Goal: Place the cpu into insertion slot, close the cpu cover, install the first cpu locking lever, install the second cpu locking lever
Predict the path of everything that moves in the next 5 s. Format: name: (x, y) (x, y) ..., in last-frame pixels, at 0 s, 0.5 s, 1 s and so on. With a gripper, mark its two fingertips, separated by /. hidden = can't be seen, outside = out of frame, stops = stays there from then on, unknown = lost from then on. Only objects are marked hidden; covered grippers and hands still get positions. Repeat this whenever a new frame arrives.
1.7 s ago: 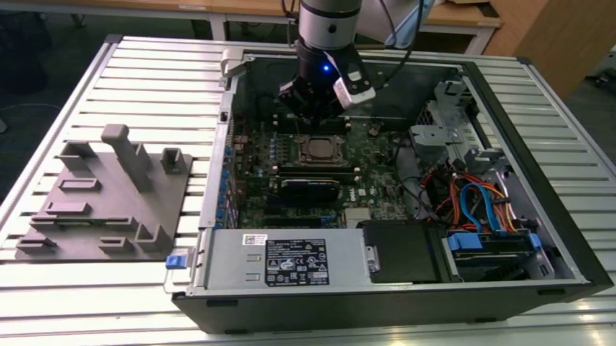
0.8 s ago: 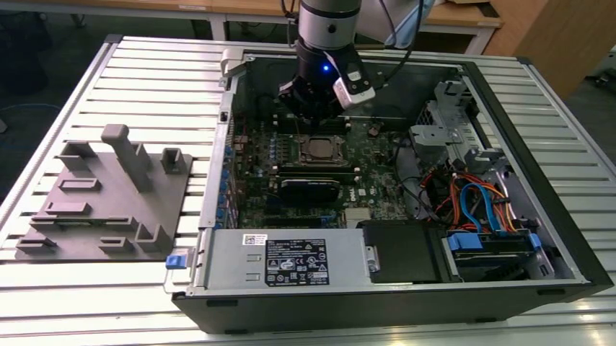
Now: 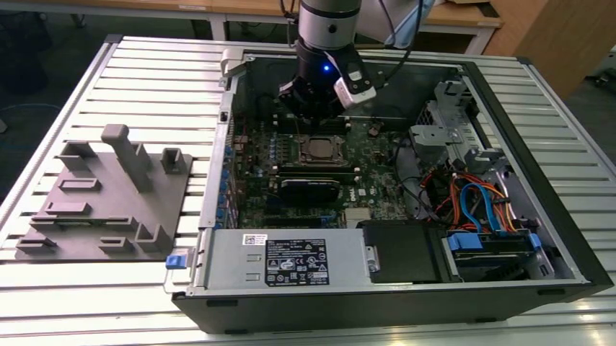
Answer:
gripper: (312, 139)/(312, 139) (312, 139)/(311, 139) (307, 139)/(307, 139) (306, 139)/(306, 139) (304, 139)/(303, 139) (302, 139)/(302, 139) (296, 139)/(296, 139) (292, 138)/(292, 138) stops

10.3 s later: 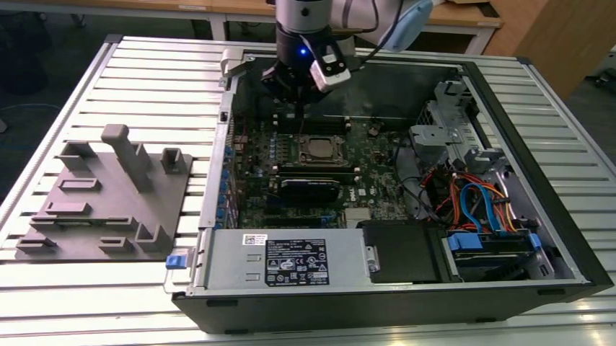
metal CPU locking lever: (302, 123) (309, 125) (317, 127) stops

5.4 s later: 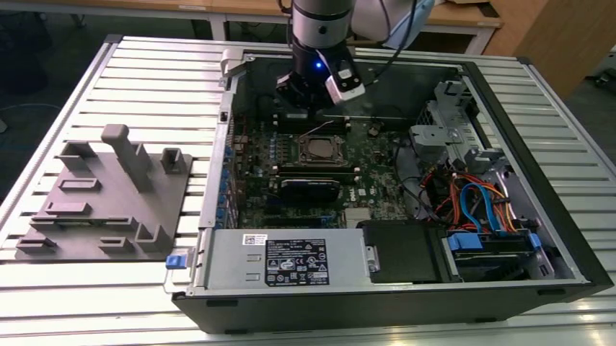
gripper: (310, 127)/(310, 127) (312, 128)/(312, 128) (314, 130)/(314, 130) (314, 130)/(314, 130) (316, 130)/(316, 130) (318, 130)/(318, 130) (320, 130)/(320, 130) (322, 131)/(322, 131) (323, 132)/(323, 132) stops

